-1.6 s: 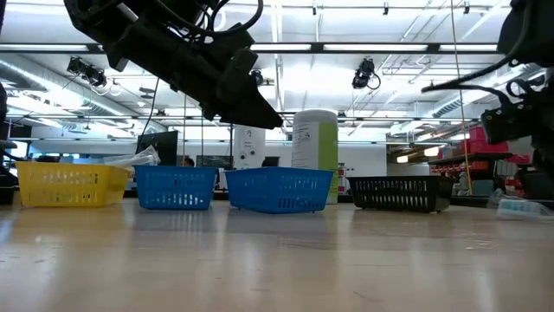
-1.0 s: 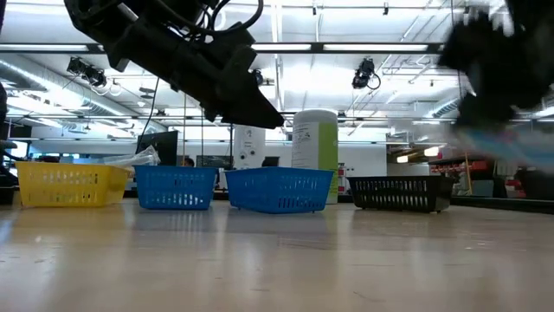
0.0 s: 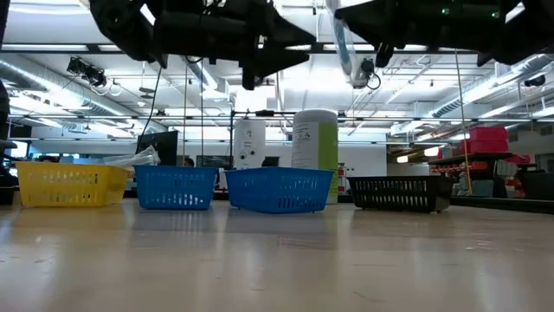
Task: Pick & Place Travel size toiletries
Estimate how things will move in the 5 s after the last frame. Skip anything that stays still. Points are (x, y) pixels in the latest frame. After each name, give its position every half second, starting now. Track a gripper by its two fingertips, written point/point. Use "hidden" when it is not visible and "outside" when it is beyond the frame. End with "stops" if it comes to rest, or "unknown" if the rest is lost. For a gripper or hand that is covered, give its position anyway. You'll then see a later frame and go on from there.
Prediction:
blue toothbrush in clear wrapper: (345, 39) (332, 42) (320, 46) (310, 48) (309, 51) (268, 43) (170, 69) (91, 123) (74, 164) stops
robot's left gripper: (307, 55)/(314, 39) (317, 51)/(323, 34) (315, 66)/(322, 49) (313, 59)/(321, 44) (316, 52)/(319, 48) (290, 63)/(292, 59) (178, 69)/(180, 66) (98, 125)/(102, 125) (95, 143)/(105, 144) (187, 90)/(191, 82) (220, 58)/(216, 42)
robot's right gripper: (335, 15)/(335, 16) (316, 8)/(316, 9) (309, 38)/(309, 38) (308, 28)/(308, 28) (307, 26)/(307, 26) (306, 45)/(307, 52) (306, 56)/(310, 68) (307, 62)/(310, 75) (308, 65)/(311, 76) (308, 63)/(310, 76) (317, 65)/(312, 79)

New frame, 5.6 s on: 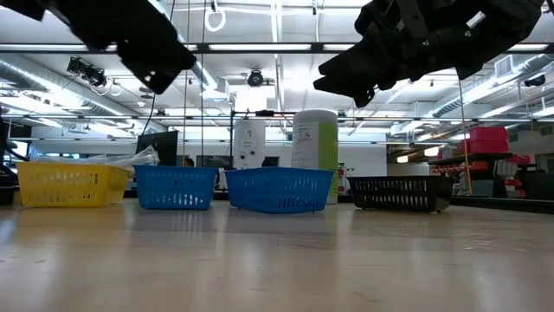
small white toiletry packet: hidden hidden hidden hidden (96, 155) (268, 101) (286, 106) (289, 107) (289, 105) (310, 106) (374, 130)
robot's left gripper: (196, 58)/(179, 33) (7, 35)/outside outside outside (118, 161)/(115, 162) (272, 106)/(273, 107) (282, 117)/(283, 117) (290, 111)/(291, 111) (291, 111)/(292, 112) (294, 111)/(297, 113) (297, 107)/(303, 109)
robot's right gripper: (319, 71)/(314, 85) (320, 76)/(315, 89) (323, 88)/(321, 101) (322, 83)/(319, 96) (305, 57)/(297, 74) (292, 63)/(286, 77) (291, 71)/(295, 76) (297, 96)/(299, 104) (297, 98)/(298, 102) (305, 101)/(305, 104) (383, 119)/(386, 119)

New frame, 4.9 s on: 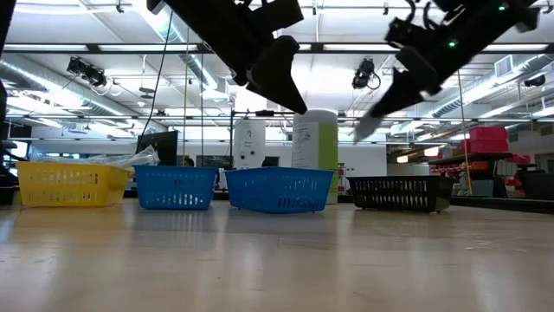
small white toiletry packet: (369, 124) (396, 154) hidden hidden hidden hidden hidden hidden hidden hidden hidden
slim clear toiletry packet: hidden hidden hidden hidden hidden hidden hidden hidden (338, 140) (324, 134) (317, 124)
robot's left gripper: (297, 107)/(303, 109) (297, 108)/(303, 110) (296, 109)/(303, 110) (296, 110)/(301, 112) (291, 118)/(296, 121) (287, 122)/(293, 125) (289, 124)/(295, 126) (304, 128)/(307, 126) (310, 120)/(315, 117) (312, 119)/(317, 116) (317, 114)/(320, 112)
robot's right gripper: (368, 115)/(370, 115) (395, 148)/(400, 148) (376, 127)/(384, 132) (530, 16)/(518, 73) outside outside outside (434, 158)/(435, 166) (339, 150)/(341, 152) (326, 139)/(326, 139) (315, 125)/(315, 126)

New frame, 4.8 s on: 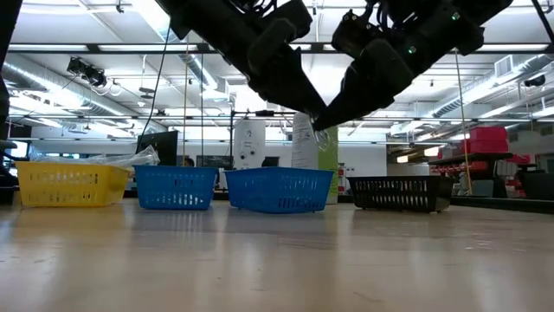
slim clear toiletry packet: (317, 124) (317, 125) (278, 140) (239, 154) (200, 169) hidden hidden hidden hidden hidden hidden
robot's left gripper: (318, 113)/(323, 109) (317, 114)/(318, 113) (252, 123)/(254, 123) (197, 130)/(201, 132) (196, 151)/(204, 154) (220, 149)/(227, 150) (207, 75)/(207, 75) (159, 48)/(159, 48) (146, 46)/(146, 46) (144, 53)/(144, 53) (147, 70)/(146, 70)
robot's right gripper: (316, 126)/(316, 127) (316, 126)/(315, 127) (318, 128)/(318, 131) (318, 128)/(318, 131) (317, 127)/(317, 130) (317, 126)/(317, 130) (360, 18)/(358, 22) outside/(424, 0) outside (471, 14)/(467, 17) (460, 43)/(456, 45)

